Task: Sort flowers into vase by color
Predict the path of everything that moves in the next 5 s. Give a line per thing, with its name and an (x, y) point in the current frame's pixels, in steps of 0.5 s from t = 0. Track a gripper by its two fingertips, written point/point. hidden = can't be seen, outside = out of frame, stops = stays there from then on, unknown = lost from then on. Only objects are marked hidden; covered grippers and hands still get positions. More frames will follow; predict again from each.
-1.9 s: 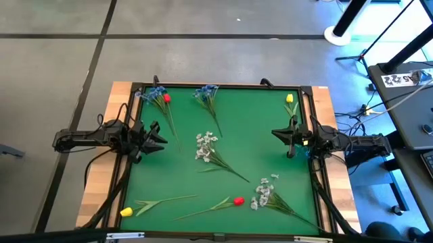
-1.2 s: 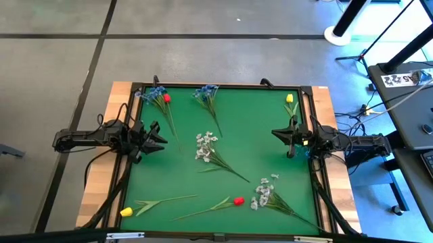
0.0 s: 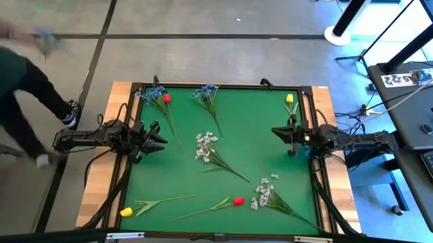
yellow tulip: (292, 114) (292, 114) (292, 114) (292, 114) (290, 114) (277, 117) (268, 127) (263, 128) (240, 113) (275, 109) (309, 102)
robot's right gripper: (271, 129)/(271, 128) (271, 108)/(277, 104) (287, 108)/(299, 105) (287, 110)/(294, 109) (290, 111)/(290, 110) (272, 116)/(272, 115) (264, 128)/(266, 127) (259, 126)/(261, 124) (237, 112)/(237, 112) (275, 109)/(275, 109) (308, 106)/(308, 106)

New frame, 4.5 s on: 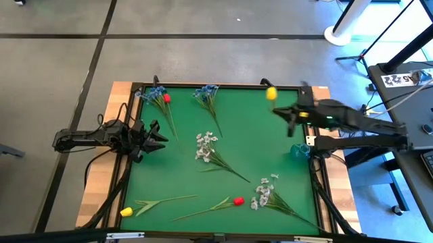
yellow tulip: (275, 109) (309, 102) (311, 106) (308, 117) (304, 128) (311, 132) (302, 130) stops
robot's right gripper: (275, 109)/(275, 109) (308, 106)/(308, 106) (308, 114)/(308, 114) (301, 125)/(301, 125) (303, 132)/(303, 132) (313, 140)/(313, 138) (326, 139)/(324, 135) (308, 148)/(303, 144) (300, 171)/(294, 167) (279, 220)/(275, 215) (248, 225)/(245, 219)

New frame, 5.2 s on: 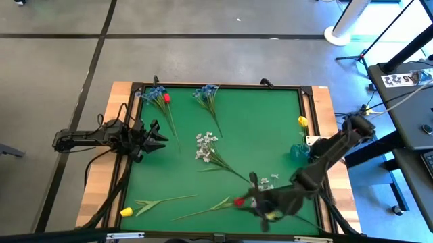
white flower bunch: (214, 155) (214, 155) (218, 154) (227, 157) (229, 155) (232, 153) (236, 146) (221, 138) (235, 138) (290, 145) (345, 148)
robot's right gripper: (232, 206)/(231, 200) (214, 181)/(218, 172) (221, 173)/(225, 165) (229, 173)/(232, 165) (227, 164)/(231, 156) (229, 158)/(229, 157) (244, 149)/(244, 149) (205, 145)/(205, 145) (214, 153)/(214, 153) (286, 158)/(286, 158) (347, 163)/(347, 163)

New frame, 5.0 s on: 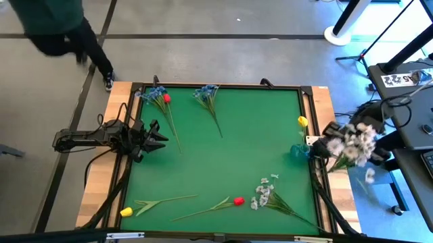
white flower bunch: (349, 148) (337, 138) (322, 136) (319, 136) (315, 136) (313, 134) (311, 138) (310, 141) stops
robot's right gripper: (348, 161)/(348, 161) (324, 147)/(324, 146) (317, 141)/(317, 141) (313, 143)/(313, 143) (314, 140)/(314, 140) (310, 144)/(310, 144) (314, 141)/(311, 133) (322, 147)/(316, 137) (327, 139)/(321, 128) (328, 118)/(324, 106) (297, 184)/(288, 172)

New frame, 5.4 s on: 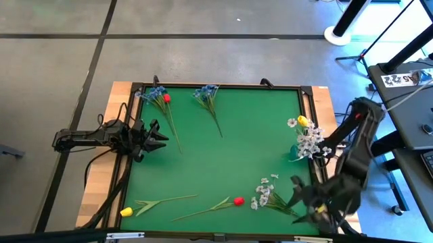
white flower bunch: (275, 200) (275, 200) (275, 199) (278, 197) (290, 176) (299, 162) (299, 166) (293, 161) (284, 148) (284, 143) (291, 146)
robot's right gripper: (292, 224)/(285, 211) (287, 228)/(287, 216) (282, 212)/(284, 201) (275, 208)/(275, 207) (298, 181)/(298, 180) (301, 166)/(301, 165) (301, 164)/(301, 164) (296, 157)/(296, 157) (289, 147)/(289, 146) (291, 147)/(292, 144) (297, 155)/(298, 148)

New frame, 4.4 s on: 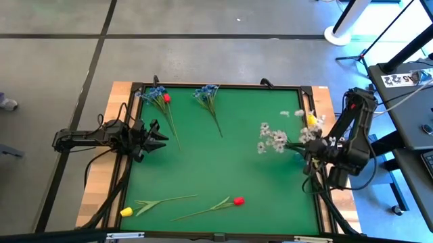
white flower bunch: (282, 142) (290, 146) (298, 148) (309, 144) stops
robot's left gripper: (168, 140)/(165, 145) (168, 140)/(165, 145) (168, 140)/(165, 145) (168, 140)/(165, 145) (168, 140)/(165, 145) (168, 140)/(165, 145) (168, 140)/(165, 145) (148, 123)/(145, 130) (157, 156)/(151, 163) (176, 194)/(171, 201) (169, 209)/(167, 214)
robot's right gripper: (290, 147)/(290, 145) (296, 153)/(297, 148) (300, 157)/(301, 148) (313, 153)/(312, 145) (320, 147)/(316, 140) (327, 133)/(320, 124) (315, 124)/(314, 111) (307, 138)/(307, 125) (273, 140)/(275, 128) (264, 137)/(267, 126) (264, 137)/(267, 126)

